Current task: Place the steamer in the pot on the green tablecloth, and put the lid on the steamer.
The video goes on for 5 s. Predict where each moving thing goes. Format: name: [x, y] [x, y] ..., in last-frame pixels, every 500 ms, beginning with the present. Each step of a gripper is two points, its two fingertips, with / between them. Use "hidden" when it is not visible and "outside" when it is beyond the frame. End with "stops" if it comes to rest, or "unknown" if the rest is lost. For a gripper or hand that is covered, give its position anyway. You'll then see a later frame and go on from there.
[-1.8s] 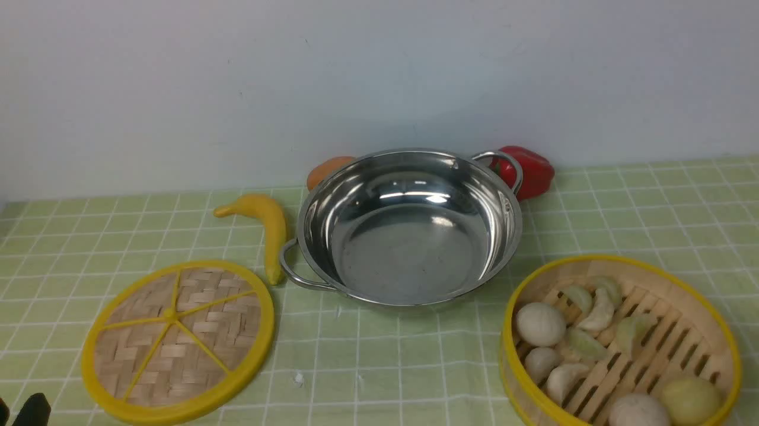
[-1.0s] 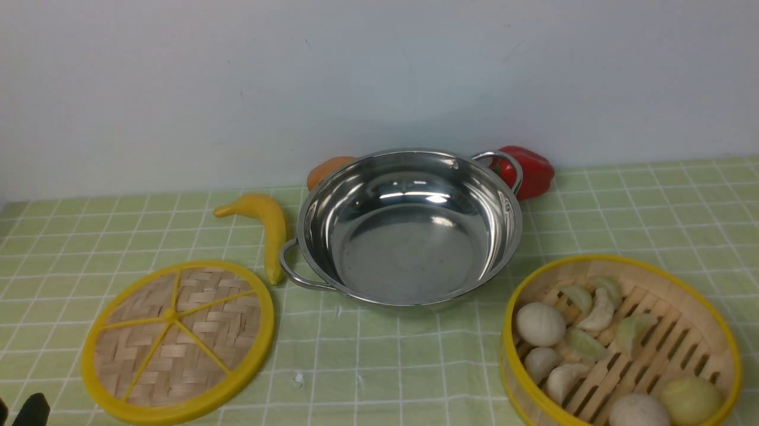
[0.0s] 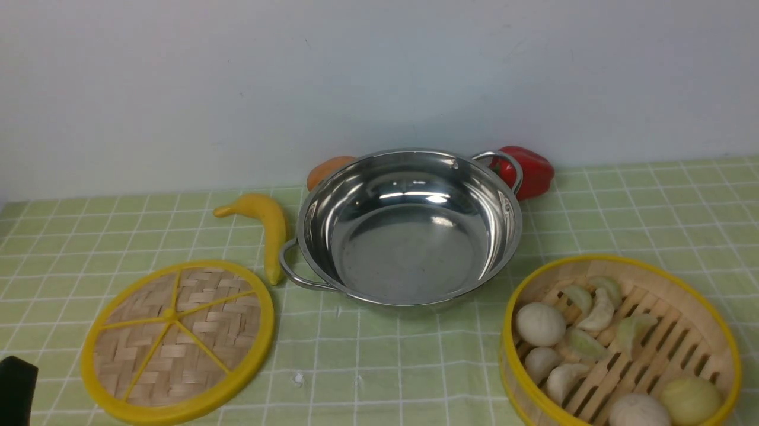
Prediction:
bamboo steamer with dumplings: [620, 351] [620, 351] [620, 351] [620, 351] [620, 351] [621, 351] [623, 351] [624, 141] [445, 154] [423, 215] [400, 220]
robot's left gripper: [11, 379]/[34, 369] outside outside [21, 299]/[56, 292] [89, 413]/[120, 410] [91, 405]/[122, 403] [91, 403]/[122, 401] [91, 403]/[122, 401] [93, 397]/[123, 396] [93, 396]/[124, 395] [94, 389]/[125, 388]
robot's right gripper: outside outside outside outside [732, 308]/outside [706, 334]/[732, 333] [715, 338]/[723, 337] [730, 104]/[738, 103] [525, 131]/[530, 131] [495, 195]/[500, 195] [468, 201]/[473, 200]

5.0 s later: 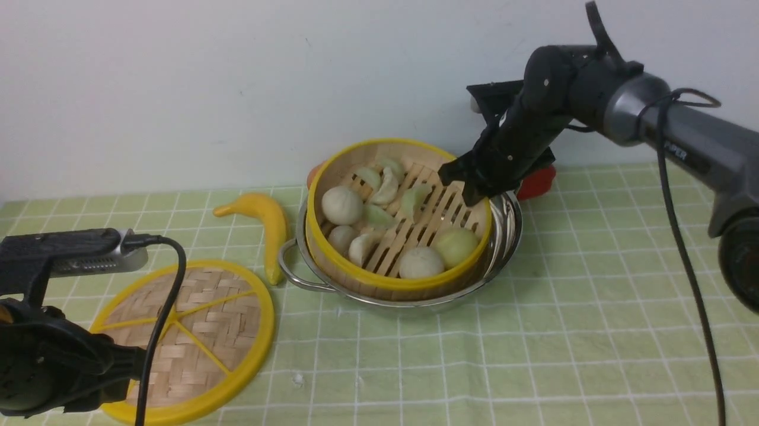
yellow-rimmed woven lid: [178, 341] [178, 341] [178, 341] [178, 341] [178, 341] [176, 342] [124, 265] [225, 199] [394, 176] [414, 159] [414, 170]
robot's left gripper: [94, 389]/[125, 388] [94, 389]/[125, 387] [97, 373]/[127, 371] [134, 326]/[160, 322] [166, 298]/[190, 295] [160, 323]/[184, 320] [133, 306]/[147, 305] [217, 83]/[231, 84] [399, 156]/[410, 159] [413, 150]/[425, 153] [402, 127]/[416, 130]
robot's right gripper: [468, 201]/[473, 200] [477, 213]/[482, 212] [467, 200]/[495, 199] [498, 69]/[541, 62] [607, 77]/[656, 65] outside outside outside outside outside outside

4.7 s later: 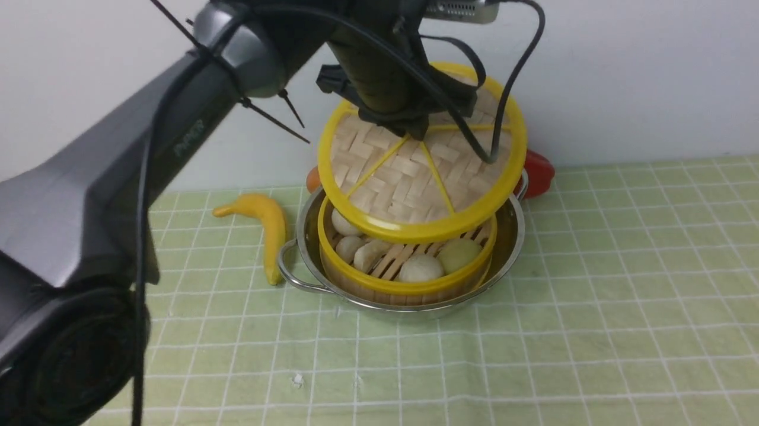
yellow-rimmed woven lid: [422, 153] [409, 182] [396, 211] [397, 212] [401, 209] [406, 224] stops
robot's left gripper: [409, 130]/[422, 132] [398, 160]/[410, 163] [389, 187]/[400, 191] [393, 185]/[404, 190] [397, 182]/[408, 186] [404, 195]/[415, 199] [403, 194]/[415, 199] [391, 120]/[444, 138] outside outside [179, 302]/[179, 302]

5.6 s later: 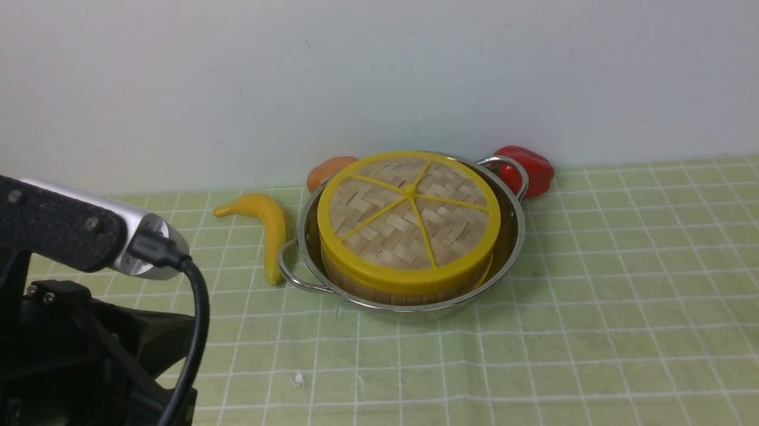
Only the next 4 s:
robot's left gripper: [187, 334]/[187, 334] [10, 286]/[13, 286] outside [2, 405]/[13, 405] outside/[14, 404] stops

